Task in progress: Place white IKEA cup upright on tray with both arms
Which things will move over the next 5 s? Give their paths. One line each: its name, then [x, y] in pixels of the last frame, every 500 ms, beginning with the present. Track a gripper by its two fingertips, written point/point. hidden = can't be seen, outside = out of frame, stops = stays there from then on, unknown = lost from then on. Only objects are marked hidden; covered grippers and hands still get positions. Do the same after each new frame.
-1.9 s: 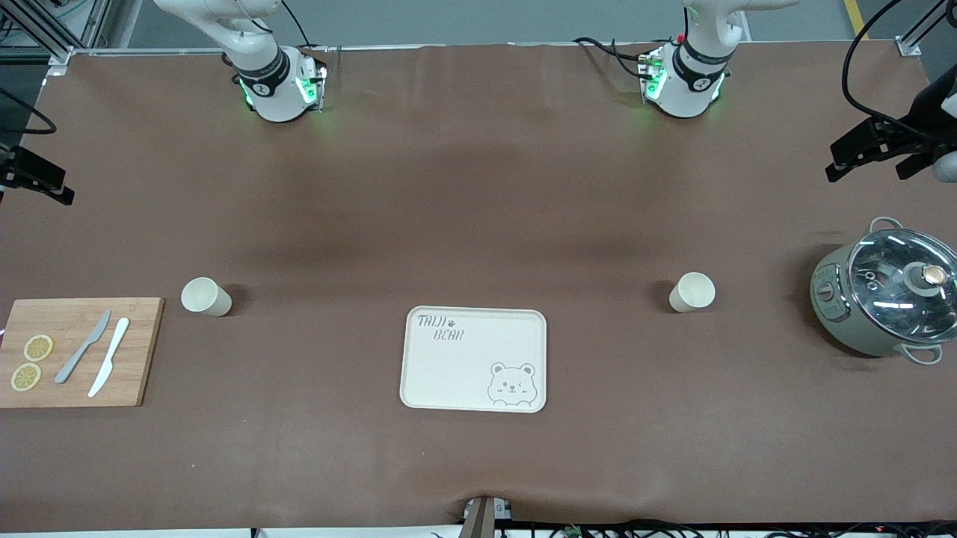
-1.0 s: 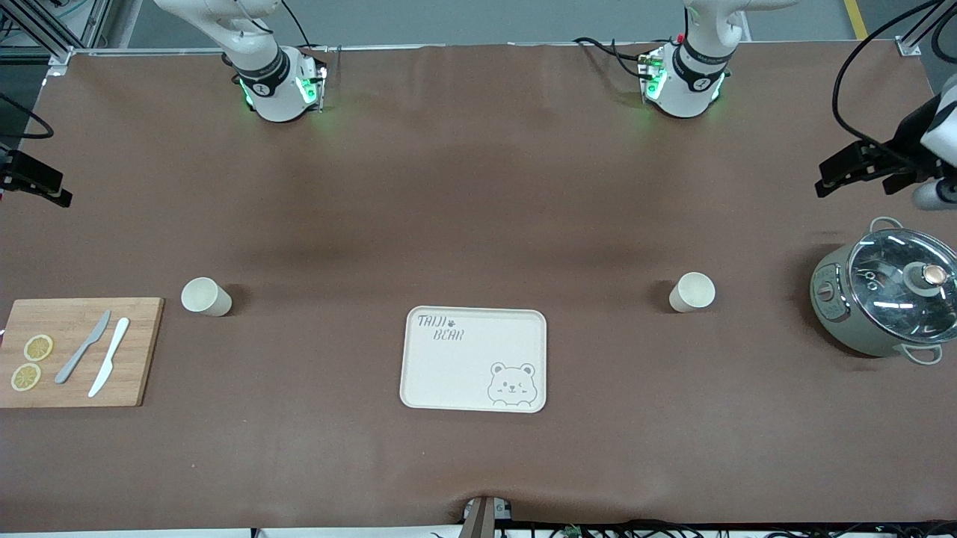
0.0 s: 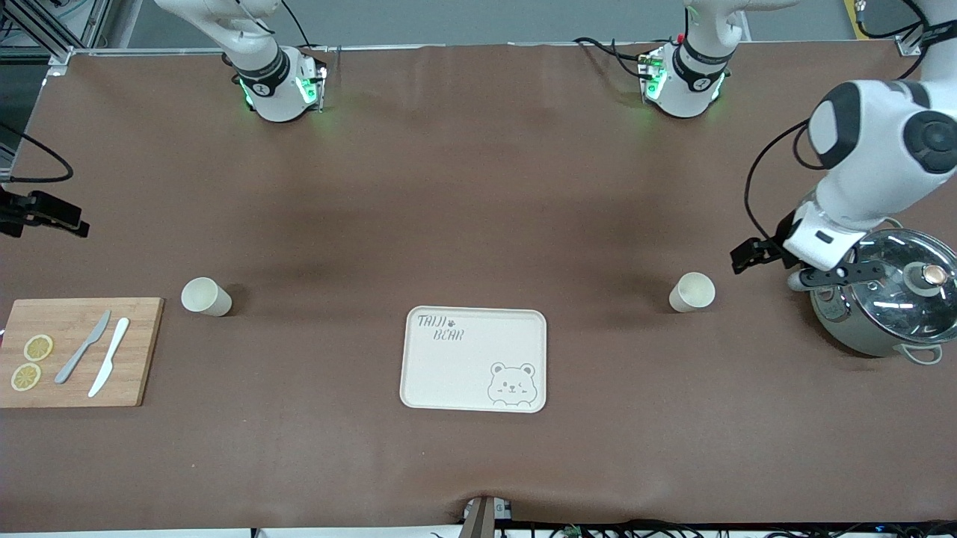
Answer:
white cup: [691, 293] [691, 293] [691, 293] [682, 295] [674, 297] [664, 299] [621, 315] [577, 330] [540, 333] [535, 340] [533, 343]
robot's left gripper: [736, 271]/[782, 265] [703, 285]/[736, 281] [697, 292]/[723, 289] [702, 296]/[711, 295] [704, 297]/[705, 297] [681, 298]/[682, 297] [653, 304]/[654, 304] [593, 331]/[594, 330] [547, 327]/[549, 326] [547, 334]/[548, 333] [538, 339]/[544, 334]
robot's right gripper: [23, 232]/[84, 232] [44, 260]/[105, 258] [76, 277]/[131, 275] [82, 275]/[134, 274] [88, 277]/[135, 280] [93, 281]/[137, 286] [117, 291]/[155, 298] [141, 294]/[173, 304] [153, 289]/[184, 299] [178, 289]/[199, 296] [190, 293]/[191, 294]

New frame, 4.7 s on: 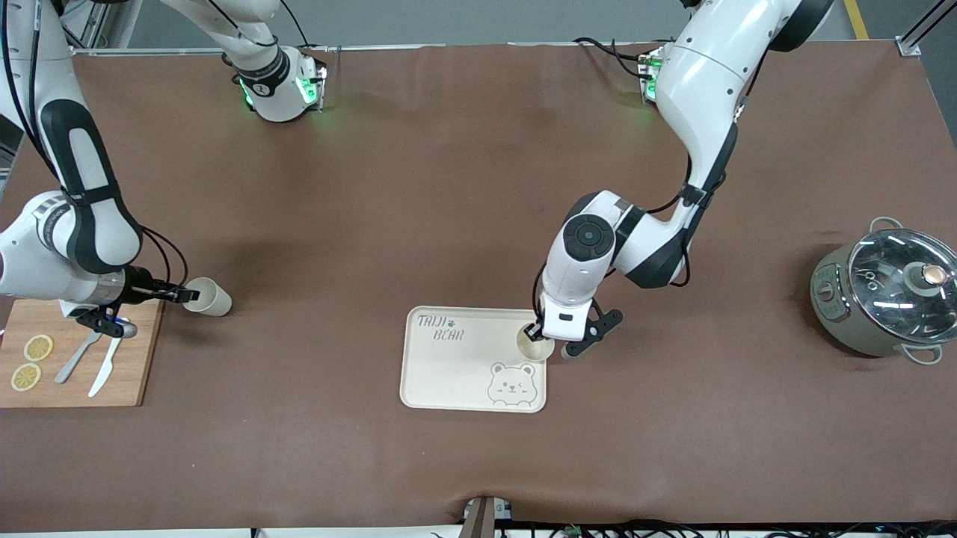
white cup: [206, 297] [186, 306] [166, 314] [156, 324] [201, 345] [248, 360] [311, 352] [374, 344] [426, 338] stops
robot's left gripper: [544, 335]/[545, 335] [533, 344]/[548, 333] [553, 352]/[588, 327] [643, 333]/[688, 309] [724, 298]/[779, 281] [811, 267]/[874, 255] [817, 230]/[881, 218] [805, 198]/[869, 188] [797, 188]/[860, 179] stops
robot's right gripper: [185, 291]/[198, 295] [186, 295]/[187, 295] [159, 296]/[160, 297] [129, 320]/[130, 320] [152, 342]/[153, 342] [240, 361]/[241, 362] [315, 360]/[316, 361] [384, 342]/[385, 342] [419, 329]/[420, 330] [411, 323]/[429, 337] [392, 324]/[423, 349]

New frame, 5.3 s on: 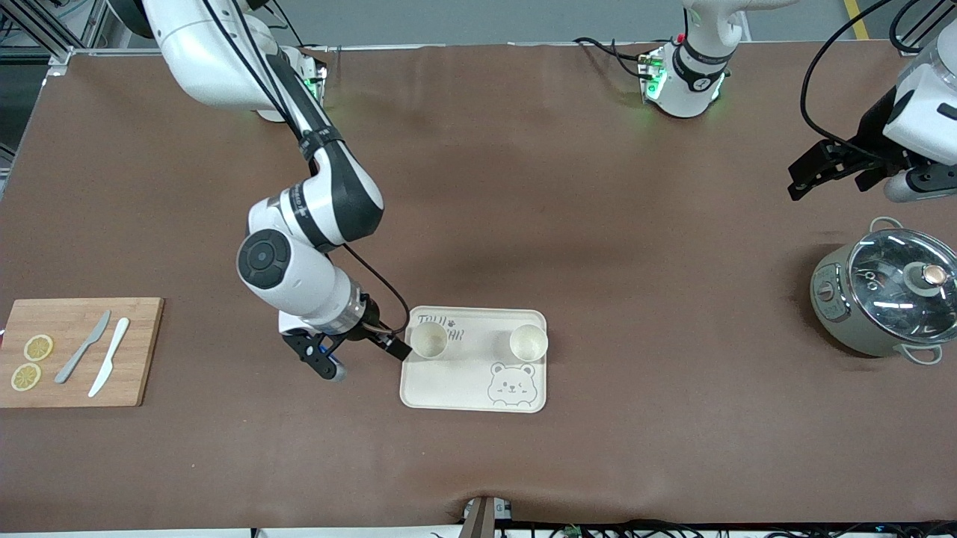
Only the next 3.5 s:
robot's right gripper: [373, 325]/[405, 352] [274, 325]/[309, 351] [159, 306]/[203, 326] [38, 286]/[95, 292] [27, 233]/[89, 221] [33, 207]/[92, 206] [16, 182]/[76, 188] [5, 175]/[69, 182]

